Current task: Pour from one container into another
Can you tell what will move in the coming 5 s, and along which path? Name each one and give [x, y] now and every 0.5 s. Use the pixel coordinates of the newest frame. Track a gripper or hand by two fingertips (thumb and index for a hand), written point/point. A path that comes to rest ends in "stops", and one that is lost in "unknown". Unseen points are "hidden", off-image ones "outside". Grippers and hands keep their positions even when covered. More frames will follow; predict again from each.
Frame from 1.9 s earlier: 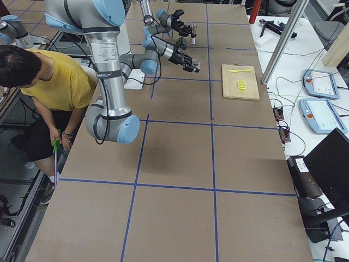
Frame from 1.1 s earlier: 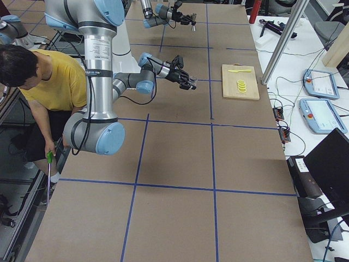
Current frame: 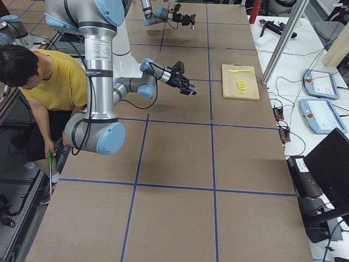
steel jigger: [193, 22] [190, 26] [188, 29] stops
hand on the right: [63, 143]/[65, 148] [63, 143]/[65, 148] [63, 143]/[65, 148] [62, 143]/[65, 148] [62, 144]/[65, 148] [62, 143]/[63, 147] [62, 142]/[61, 146] [61, 141]/[58, 145] [55, 137]/[52, 141] [48, 128]/[43, 132] [41, 117]/[34, 121]
robot's left gripper: [193, 26]/[193, 27] [190, 30]/[190, 31] [188, 33]/[187, 35] [187, 35]/[186, 36] [186, 35]/[186, 36] [186, 35]/[186, 36] [186, 36]/[185, 37] [186, 34]/[184, 38] [186, 32]/[183, 37] [185, 29]/[182, 34] [182, 30]/[179, 35]

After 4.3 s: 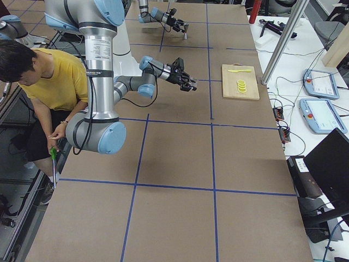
clear glass cup: [194, 83] [194, 83] [194, 82] [194, 82] [194, 81] [194, 81] [194, 81] [194, 82] [194, 86] [193, 94] [191, 103]
hand on the right: [52, 135]/[49, 138] [41, 119]/[35, 123] [41, 116]/[36, 121] [42, 115]/[38, 121] [42, 114]/[38, 120] [39, 113]/[33, 117] [37, 112]/[31, 115] [39, 110]/[36, 116] stops
robot's left gripper: [186, 30]/[183, 35] [184, 30]/[181, 35] [179, 29]/[176, 34] [179, 24]/[176, 28] [181, 18]/[178, 22] [187, 13]/[184, 17] [199, 10]/[197, 15] [210, 7]/[208, 14] [211, 7]/[210, 13] [210, 4]/[209, 9] [210, 3]/[209, 7]
robot's right gripper: [196, 84]/[196, 90] [196, 83]/[196, 89] [196, 82]/[197, 88] [196, 82]/[197, 87] [196, 82]/[197, 87] [196, 82]/[197, 87] [196, 82]/[197, 87] [196, 82]/[196, 87] [196, 84]/[197, 89] [197, 93]/[197, 99] [194, 102]/[194, 108]

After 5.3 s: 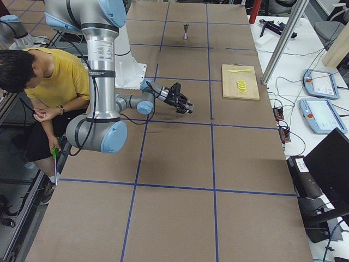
clear glass cup: [189, 108] [186, 112] [185, 116] [183, 119] [182, 121] [181, 122] stops
hand on the right: [37, 110]/[34, 115] [42, 114]/[39, 120] [51, 123]/[49, 129] outside outside outside outside outside outside outside outside
robot's right gripper: [193, 106]/[192, 112] [190, 111]/[190, 117] [187, 115]/[187, 120] [186, 117]/[186, 123] [186, 119]/[185, 125] [185, 121]/[185, 126] [185, 122]/[184, 128] [184, 122]/[184, 129] [183, 121]/[183, 128] [183, 120]/[183, 129] [181, 116]/[181, 128]

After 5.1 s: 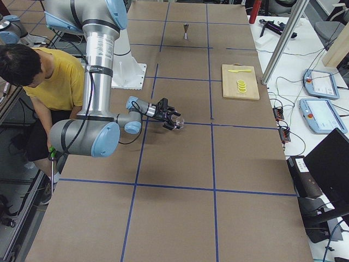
robot's left gripper: outside/[207, 4] outside/[207, 4] [209, 0]/[207, 4] [209, 1]/[207, 4] [209, 1]/[207, 5] [208, 2]/[207, 6] outside/[204, 1] outside outside outside outside
robot's right gripper: [180, 116]/[180, 127] [175, 113]/[175, 125] [173, 107]/[173, 119] [180, 109]/[180, 121] [189, 111]/[191, 124] [201, 116]/[205, 129] [202, 130]/[210, 145] [195, 139]/[204, 156] [188, 143]/[196, 161] [188, 144]/[193, 161] [186, 145]/[192, 162]

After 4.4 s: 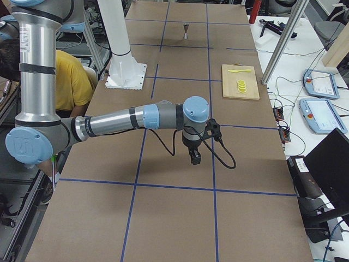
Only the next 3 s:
robot's left gripper: outside outside outside outside outside stops

